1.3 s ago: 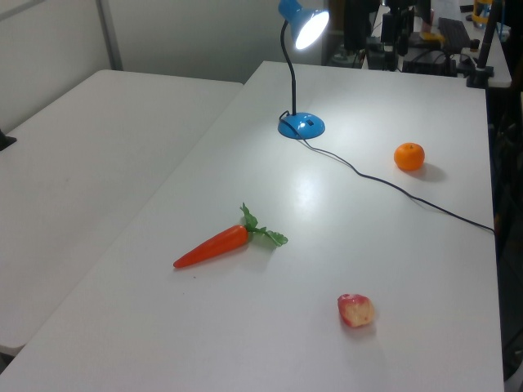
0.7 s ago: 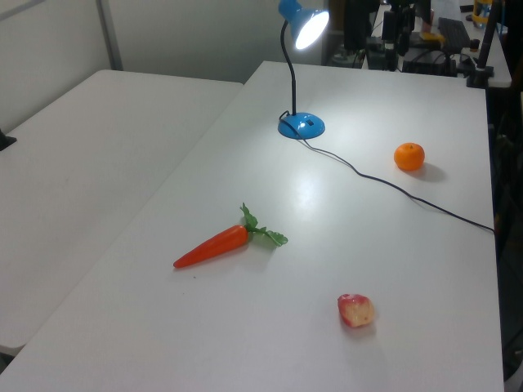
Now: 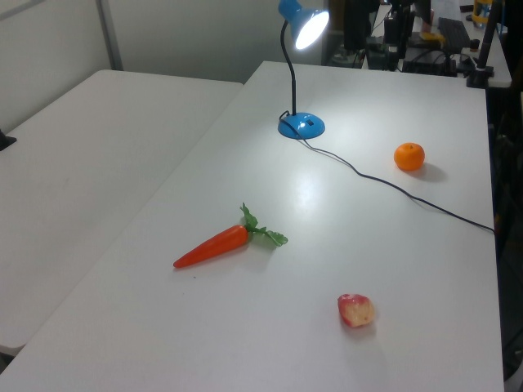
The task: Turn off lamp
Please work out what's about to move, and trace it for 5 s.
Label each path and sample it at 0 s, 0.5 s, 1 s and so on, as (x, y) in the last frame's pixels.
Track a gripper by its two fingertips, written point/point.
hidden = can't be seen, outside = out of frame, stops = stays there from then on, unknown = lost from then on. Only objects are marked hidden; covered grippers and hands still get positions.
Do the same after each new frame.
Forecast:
gripper: (398, 59)/(393, 62) (396, 59)/(394, 60) (386, 59)/(384, 60) (371, 66)/(369, 68) (359, 75)/(356, 76) (338, 92)/(335, 92) (322, 100)/(319, 100) (317, 107)/(315, 108) (315, 114)/(312, 115) (311, 119)/(308, 120) (309, 120)/(306, 121)

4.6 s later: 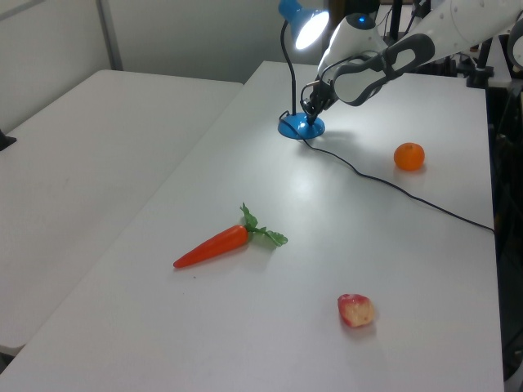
gripper: (311, 119)/(308, 120) (309, 120)/(306, 121) (308, 121)/(305, 122) (308, 122)/(305, 123) (308, 122)/(305, 123) (310, 125)/(308, 126) (314, 128)/(312, 129) (336, 115)/(334, 116) (364, 91)/(359, 94) (388, 70)/(376, 79) (401, 67)/(392, 75)

